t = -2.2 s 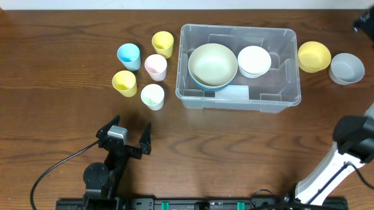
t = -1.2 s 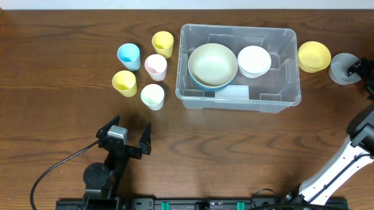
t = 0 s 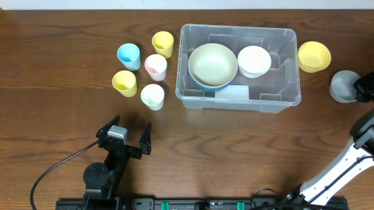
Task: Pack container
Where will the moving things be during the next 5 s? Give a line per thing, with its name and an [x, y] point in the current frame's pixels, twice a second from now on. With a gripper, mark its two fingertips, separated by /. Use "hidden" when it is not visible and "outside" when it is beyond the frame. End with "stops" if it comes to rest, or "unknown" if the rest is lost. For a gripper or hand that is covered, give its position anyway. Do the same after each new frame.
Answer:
small gray bowl: [345, 86] [364, 73] [331, 24] [274, 30] [261, 42] [259, 51] [256, 56] [256, 60] stops
robot's right gripper: [358, 101]/[358, 101] [371, 96]/[371, 96] [361, 21]/[361, 21] [280, 40]/[280, 40] [276, 53]/[276, 53] [276, 57]/[276, 57] [266, 59]/[275, 63] [256, 43]/[276, 54] [309, 11]/[333, 30] [322, 50]/[342, 69] [313, 64]/[333, 81]

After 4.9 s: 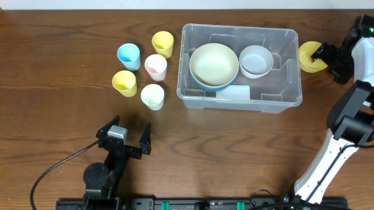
small yellow bowl: [314, 57] [314, 58] [318, 71] [292, 51] [266, 30] [262, 44] [259, 52] [257, 59] stops
robot's right gripper: [314, 62]/[333, 80] [318, 71]/[328, 80] [332, 84]/[332, 84] [371, 26]/[371, 26] [283, 39]/[283, 39] [277, 51]/[277, 51] [275, 57]/[276, 57] [264, 52]/[283, 60] [278, 19]/[300, 32] [354, 38]/outside [343, 108]/[358, 136]

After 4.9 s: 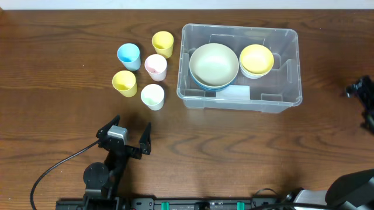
pale green cup: [153, 97] [153, 97] [153, 97] [153, 97] [153, 97] [153, 97] [153, 97] [153, 97] [153, 102] [158, 97] [173, 75]
robot's left gripper: [120, 116]/[149, 123] [120, 116]/[149, 123] [123, 116]/[151, 124] [126, 95]/[155, 105] [124, 102]/[153, 99] [120, 114]/[147, 102] [124, 109]/[149, 97] [131, 107]/[154, 98] [142, 107]/[145, 106] [142, 111]/[142, 111] [157, 81]/[158, 81]
robot's right gripper: [342, 96]/[361, 124] [346, 121]/[356, 151] stops

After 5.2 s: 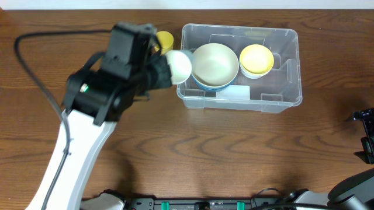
pale green cup: [178, 66] [196, 66] [199, 77] [199, 82] [199, 83] [198, 84] [198, 85] [200, 84] [200, 83] [198, 87] [199, 88]
large cream bowl: [214, 65] [214, 65] [214, 65] [214, 65] [214, 65] [214, 65] [215, 65] [217, 61] [219, 57] stops
large blue bowl: [213, 69] [213, 69] [213, 69] [213, 69] [213, 69] [213, 70] [214, 69] [217, 65] stops
robot's left gripper: [166, 67]/[167, 66] [185, 69]/[185, 69] [188, 80]/[188, 80] [189, 82]/[189, 82] [190, 80]/[190, 80] [186, 85]/[186, 85] [186, 88]/[187, 88] [191, 82]/[191, 82] [191, 77]/[192, 77] [186, 87]/[187, 87] [187, 85]/[188, 85]

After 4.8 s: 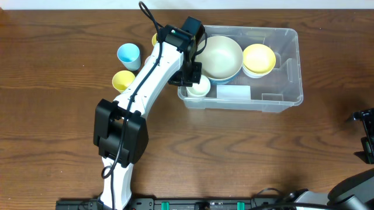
pale green cup: [198, 88] [201, 89] [204, 90] stops
yellow cup: [125, 83] [125, 83] [125, 83] [125, 83] [125, 83] [127, 87] [128, 86] [149, 67] [197, 68] [208, 80] [206, 85]
robot's left gripper: [187, 85]/[188, 85] [185, 84]/[191, 84] [154, 58]/[180, 60] [93, 73]/[118, 64] [104, 89]/[125, 79] [111, 99]/[128, 91] [119, 99]/[120, 99] [122, 59]/[122, 59] [196, 70]/[197, 70] [196, 79]/[196, 79] [195, 85]/[195, 85]

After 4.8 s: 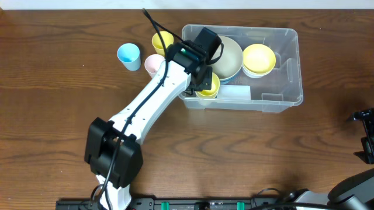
pale green cup: [206, 91] [202, 90] [198, 89] stops
yellow cup: [207, 85] [203, 85] [199, 85] stops
pink cup: [156, 67] [156, 67] [156, 67] hidden [156, 67] [158, 69] [160, 74] [157, 75] [169, 56] [191, 63] [199, 74]
robot's left gripper: [196, 84]/[196, 84] [183, 84]/[188, 85] [175, 84]/[198, 85] [155, 59]/[183, 57] [116, 67]/[139, 57] [135, 74]/[158, 67] [140, 80]/[157, 74] [147, 84]/[148, 84] [149, 52]/[149, 51] [187, 67]/[187, 67] [186, 76]/[187, 76]

